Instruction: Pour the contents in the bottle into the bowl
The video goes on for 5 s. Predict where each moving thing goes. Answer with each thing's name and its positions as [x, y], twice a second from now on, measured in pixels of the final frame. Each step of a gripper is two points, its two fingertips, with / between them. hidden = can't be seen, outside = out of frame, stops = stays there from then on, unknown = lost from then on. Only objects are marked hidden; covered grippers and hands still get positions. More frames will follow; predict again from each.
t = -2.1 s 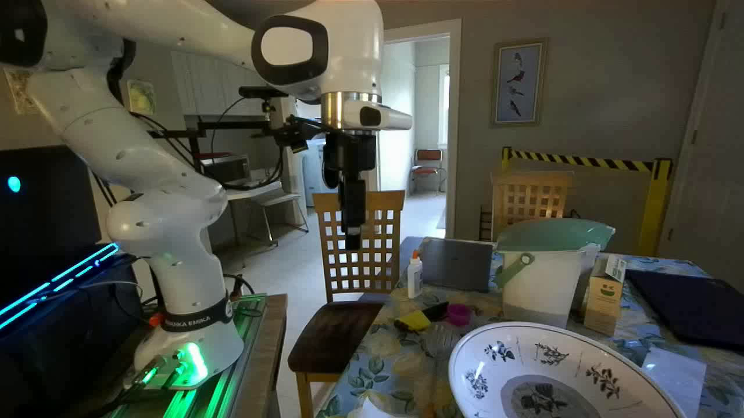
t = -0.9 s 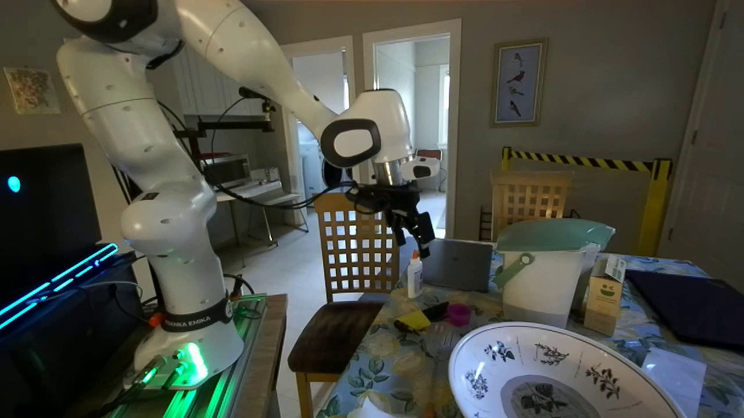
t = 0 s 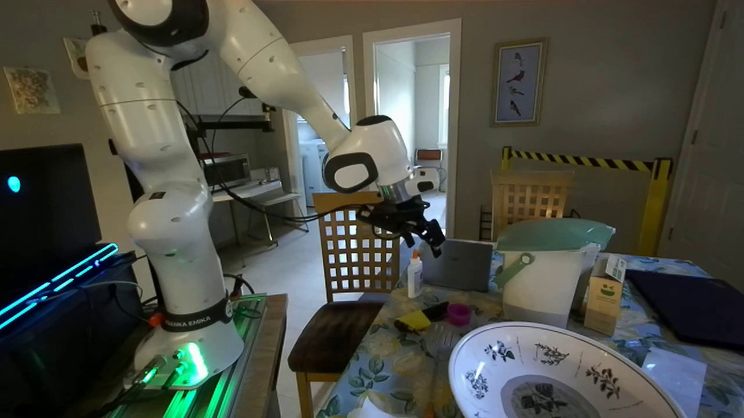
gripper: [437, 255]/[413, 246] [412, 242]/[391, 234] [405, 255]/[384, 248] [404, 256]/[381, 251] [411, 260]/[387, 255] [415, 271]/[391, 262] [415, 285]/[391, 275] [416, 283]/[392, 273] [419, 280]/[395, 272] [418, 283]/[401, 277] [421, 284]/[408, 280]

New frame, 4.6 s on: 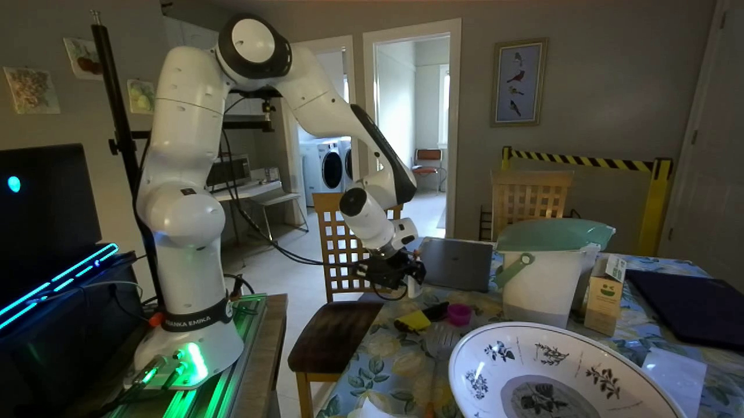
white glue bottle with orange cap: [415, 276] [415, 270] [415, 263] [412, 247] [413, 227] [425, 212] [412, 193] [404, 190] [432, 194] [477, 205] [519, 220]
gripper: [420, 282]/[403, 277] [418, 285]/[408, 282] [417, 283]/[410, 281] [417, 257]/[411, 255] [409, 243]/[402, 238] [434, 226]/[427, 219] [420, 201]/[411, 192] [412, 195]/[403, 186] [422, 201]/[413, 191] [470, 207]/[463, 195] [503, 224]/[499, 213]

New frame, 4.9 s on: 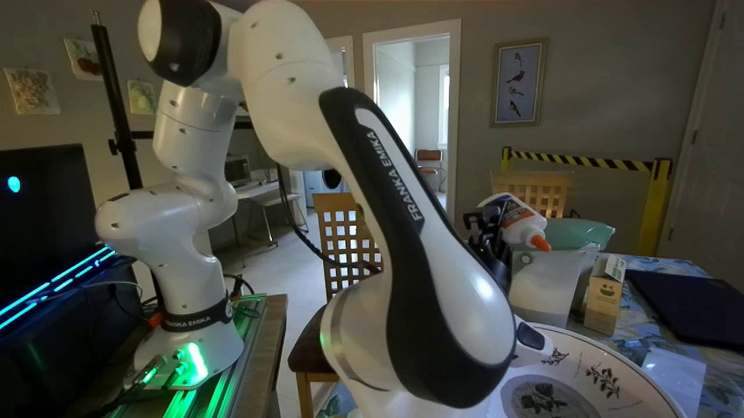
white glue bottle with orange cap: [514, 221] [534, 218] [554, 216] [568, 216] [560, 228] [558, 235] [559, 238] [559, 238] [559, 238] [549, 236] [520, 238]
gripper: [500, 219]/[496, 207] [503, 224]/[499, 212] [539, 193]/[537, 182] [556, 203]/[559, 195] [547, 214]/[553, 208] [547, 221]/[553, 216] [548, 223]/[555, 218] [547, 223]/[554, 218] [547, 224]/[554, 218] [546, 224]/[553, 218] [503, 227]/[504, 219]

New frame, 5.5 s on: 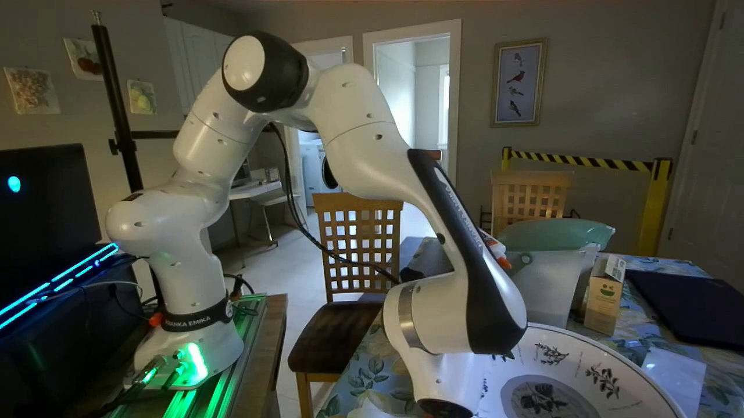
white glue bottle with orange cap: [486, 247] hidden hidden hidden [419, 283] [426, 290] [440, 300] [443, 297] [442, 284] [443, 277] [449, 281]
gripper: [471, 245]/[469, 236] [450, 255]/[447, 246] [428, 261]/[424, 252] [417, 273]/[410, 266] [417, 295]/[409, 290] [428, 304]/[419, 299] [450, 318]/[440, 314] [446, 312]/[437, 308] [451, 292]/[442, 290] [448, 287]/[439, 285] [455, 292]/[447, 290]

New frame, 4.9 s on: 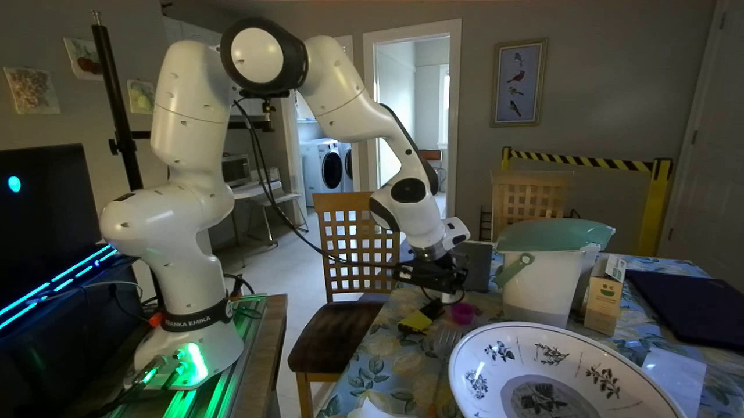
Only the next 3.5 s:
yellow and black brush: [421, 318] [421, 318] [421, 318] [421, 319] [418, 322] [411, 330] stops
gripper: [453, 292]/[445, 290] [462, 286]/[454, 284] [458, 293]/[448, 290] [462, 288]/[437, 283] [424, 310]/[399, 298] [411, 325]/[389, 310] [418, 312]/[393, 298] [411, 270]/[388, 255]

